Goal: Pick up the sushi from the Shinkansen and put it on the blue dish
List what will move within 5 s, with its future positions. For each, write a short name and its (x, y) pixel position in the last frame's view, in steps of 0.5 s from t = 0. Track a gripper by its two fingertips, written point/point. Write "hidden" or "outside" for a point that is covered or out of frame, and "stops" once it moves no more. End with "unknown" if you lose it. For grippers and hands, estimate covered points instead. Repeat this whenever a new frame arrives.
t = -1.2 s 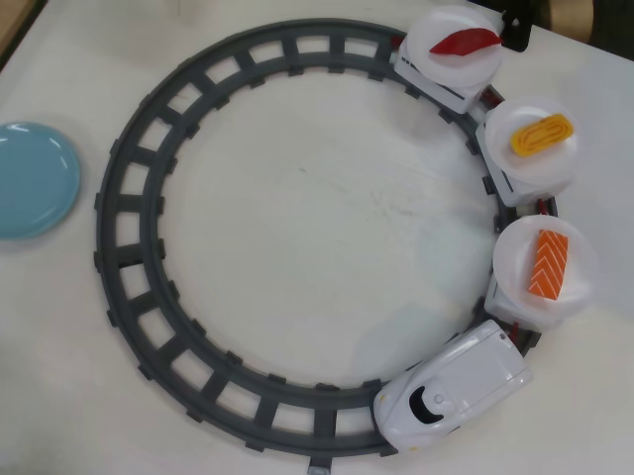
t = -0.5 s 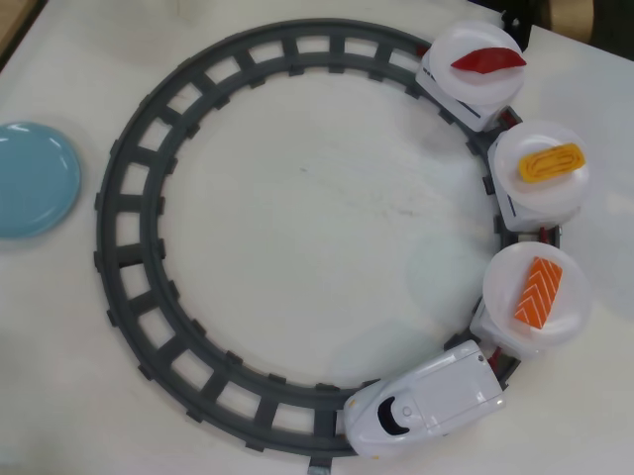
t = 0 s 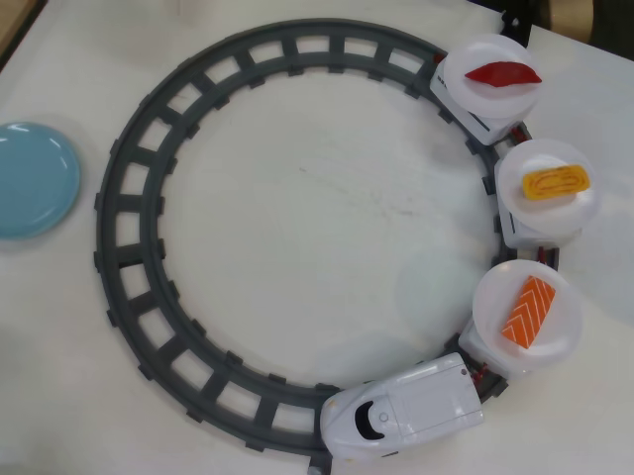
orange salmon sushi: (528, 312) (516, 330) (501, 348) (485, 364) (467, 377) (446, 388) (424, 399) (401, 407) (376, 412) (352, 412) (327, 404)
white toy Shinkansen locomotive: (402, 408) (379, 414) (354, 417) (329, 419) (304, 418) (281, 414) (259, 410) (237, 399) (216, 387) (196, 373) (176, 359)
yellow egg sushi: (556, 182) (558, 203) (558, 224) (555, 245) (551, 266) (543, 286) (534, 307) (521, 325) (508, 344) (492, 360) (474, 376)
red tuna sushi: (503, 74) (516, 90) (528, 107) (538, 126) (547, 146) (553, 167) (558, 187) (560, 209) (560, 231) (558, 253) (553, 275)
train car with white plate: (525, 316) (513, 334) (498, 351) (483, 367) (465, 380) (445, 390) (423, 400) (401, 408) (377, 413) (353, 416) (328, 416)
train car with white plate: (546, 191) (549, 211) (549, 231) (546, 251) (542, 271) (535, 291) (527, 310) (516, 329) (503, 347) (486, 363) (470, 377)
train car with white plate: (489, 84) (503, 100) (514, 117) (524, 134) (533, 150) (540, 168) (546, 187) (550, 208) (549, 228) (547, 248) (543, 269)
white robot gripper: outside outside (40, 341)/(38, 322) (111, 369)/(109, 345) (168, 398)/(168, 370) (218, 422)/(220, 382) (267, 446)/(273, 391) (317, 450)/(326, 391) (336, 442)/(344, 383) (338, 433)/(344, 386) (319, 421)/(323, 388)

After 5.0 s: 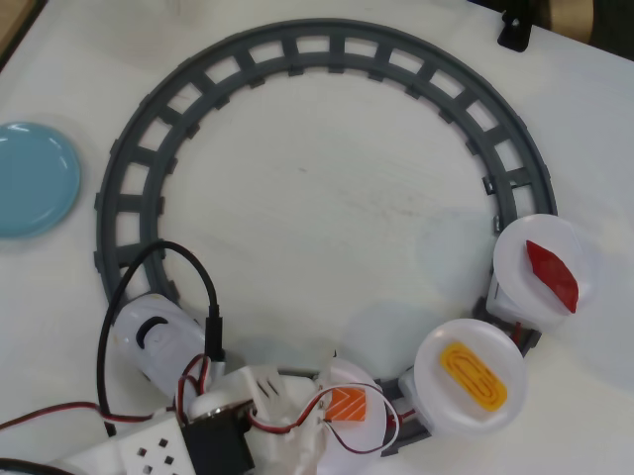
orange salmon sushi: (327, 404) (330, 387) (334, 371) (190, 221) (44, 207) (22, 178) (3, 184) stops
white toy Shinkansen locomotive: (176, 359) (166, 345) (156, 332) (151, 316) (141, 299) (132, 275) (126, 254) (122, 232) (119, 210) (120, 192) (124, 174)
yellow egg sushi: (474, 376) (458, 385) (443, 395) (421, 403) (397, 412) (369, 416) (344, 417) (317, 416) (290, 413) (265, 405) (242, 395)
red tuna sushi: (553, 275) (547, 290) (542, 306) (531, 325) (517, 343) (499, 362) (481, 378) (461, 391) (438, 403) (413, 412) (388, 418)
train car with white plate: (328, 416) (310, 414) (291, 413) (267, 407) (245, 398) (222, 387) (200, 373) (182, 358) (164, 341) (149, 323) (138, 304)
train car with white plate: (470, 377) (455, 385) (440, 394) (419, 403) (396, 410) (369, 415) (345, 417) (320, 416) (293, 413) (269, 407) (247, 399)
train car with white plate: (543, 269) (538, 284) (533, 298) (526, 316) (513, 334) (498, 353) (482, 369) (464, 381) (442, 393) (420, 403) (396, 410)
white robot gripper: (319, 421)/(323, 388) (318, 405)/(321, 372) (317, 389)/(319, 356) (175, 240)/(167, 210) (37, 226)/(26, 197) (17, 198)/(3, 172) (7, 201)/(0, 180) (9, 192)/(0, 174) outside outside outside

